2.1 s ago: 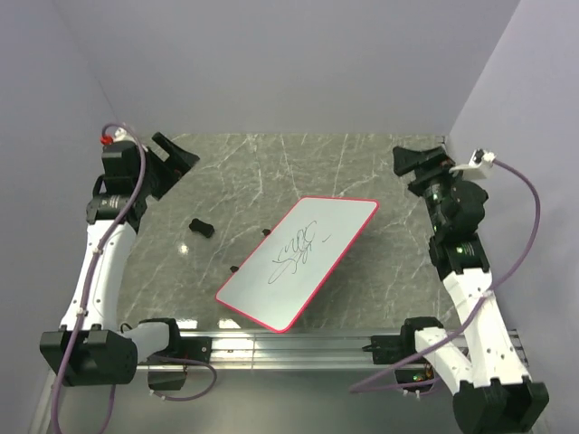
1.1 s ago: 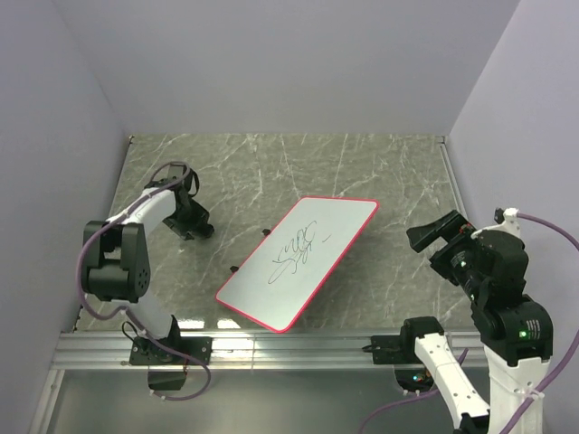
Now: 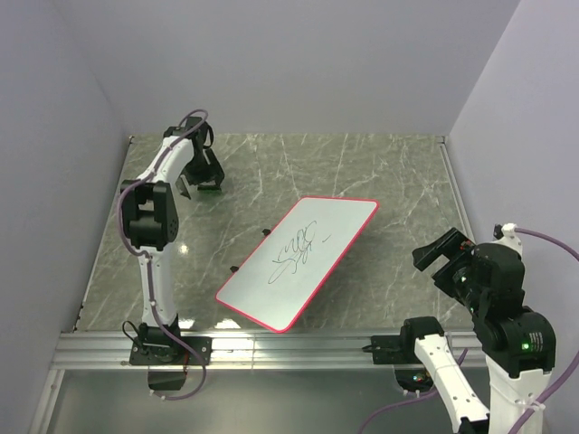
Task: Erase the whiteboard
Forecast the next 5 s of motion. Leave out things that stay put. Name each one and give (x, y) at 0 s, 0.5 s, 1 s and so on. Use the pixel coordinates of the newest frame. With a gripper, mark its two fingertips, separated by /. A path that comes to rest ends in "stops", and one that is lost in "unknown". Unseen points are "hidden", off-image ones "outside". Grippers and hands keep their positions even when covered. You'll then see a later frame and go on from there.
green and black eraser: (209, 188) (211, 183) (211, 180) (210, 180) (210, 179) (211, 177) (220, 176) (257, 180) (294, 207) (308, 227) (301, 236)
robot's left gripper: (191, 197)/(217, 187) (199, 197)/(225, 187) (195, 185)/(214, 166) (222, 185)/(233, 161) (210, 190)/(219, 168) (212, 179)/(215, 174) (219, 179)/(219, 179) (259, 180)/(259, 180) (294, 217)/(294, 217) (330, 238)/(330, 238) (284, 238)/(284, 238)
robot's right gripper: (416, 251)/(444, 273) (413, 251)/(441, 272) (417, 251)/(446, 273) (413, 248)/(440, 271) (412, 246)/(439, 270) (411, 245)/(438, 269) (383, 236)/(408, 253) (350, 222)/(369, 237) (347, 233)/(352, 237) stops

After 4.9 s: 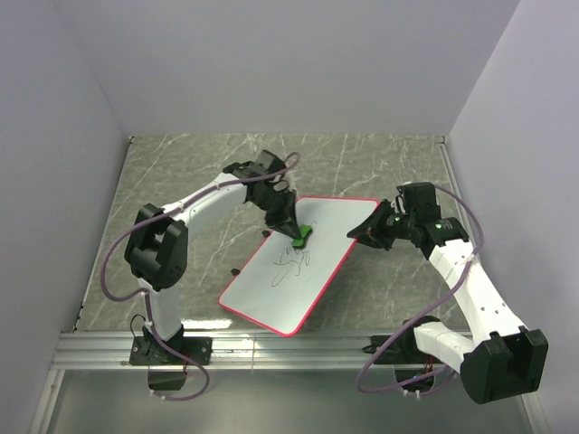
green and black eraser: (302, 237) (296, 233) (326, 228) (306, 226) (313, 252) (305, 256) (278, 253) (294, 261) (282, 262) (265, 249) (245, 264)
robot's left gripper: (300, 238)/(300, 238) (291, 235)/(291, 235) (325, 229)/(325, 229) (301, 220)/(301, 220) (309, 252)/(309, 252) (304, 256)/(304, 256) (259, 252)/(259, 252) (301, 252)/(301, 252) (260, 282)/(260, 282) (262, 245)/(262, 245) (262, 236)/(279, 235)

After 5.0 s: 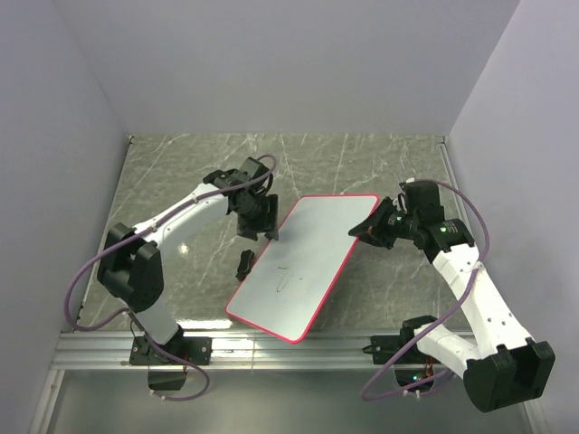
green and black eraser: (245, 264) (244, 265) (235, 256) (212, 254) (212, 254) (211, 254) (216, 241) (259, 237) (294, 252) (298, 268) (272, 257)
red-framed whiteboard: (303, 264) (303, 264) (302, 262) (300, 260) (300, 260) stops
robot's left gripper: (258, 238)/(277, 237) (238, 266)/(252, 265) (233, 258)/(241, 257) (189, 249)/(216, 236) (202, 249)/(224, 241) (208, 260)/(214, 258) (214, 252)/(215, 252) (262, 231)/(262, 230) (292, 256)/(292, 257) (296, 275)/(296, 275) (271, 261)/(272, 261)
robot's right gripper: (351, 232)/(352, 234) (351, 232)/(352, 234) (350, 230)/(351, 231) (348, 227)/(350, 229) (347, 225)/(349, 226) (347, 224)/(349, 226) (344, 220)/(346, 221) stops

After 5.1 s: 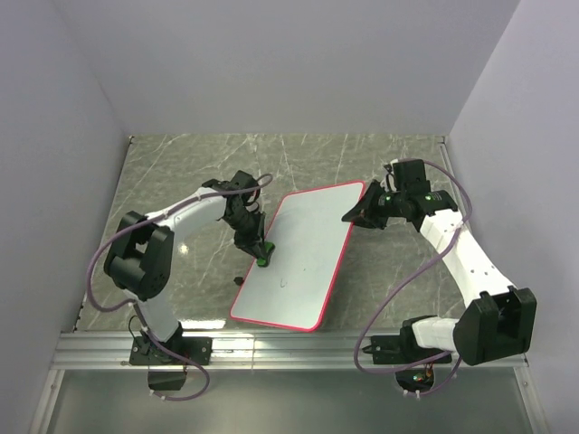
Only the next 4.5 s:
green and black eraser: (265, 254) (281, 267) (282, 281) (271, 277) (234, 241) (206, 233) (203, 244) stops
robot's left gripper: (265, 259)/(266, 259) (277, 270)/(277, 270) (276, 292)/(276, 292) (280, 295)/(280, 295) (234, 233)/(235, 233) (196, 248)/(197, 248) (180, 256)/(205, 246) (177, 208)/(207, 193) (231, 199)/(259, 192) (218, 225)/(247, 216)
robot's right gripper: (344, 219)/(346, 220) (345, 220)/(346, 221) (345, 220)/(346, 221) (346, 222)/(347, 223) (346, 222)/(347, 223) (338, 204)/(360, 218) (358, 194)/(382, 208) (380, 189)/(401, 198) (382, 217)/(402, 223) (377, 237)/(395, 241)

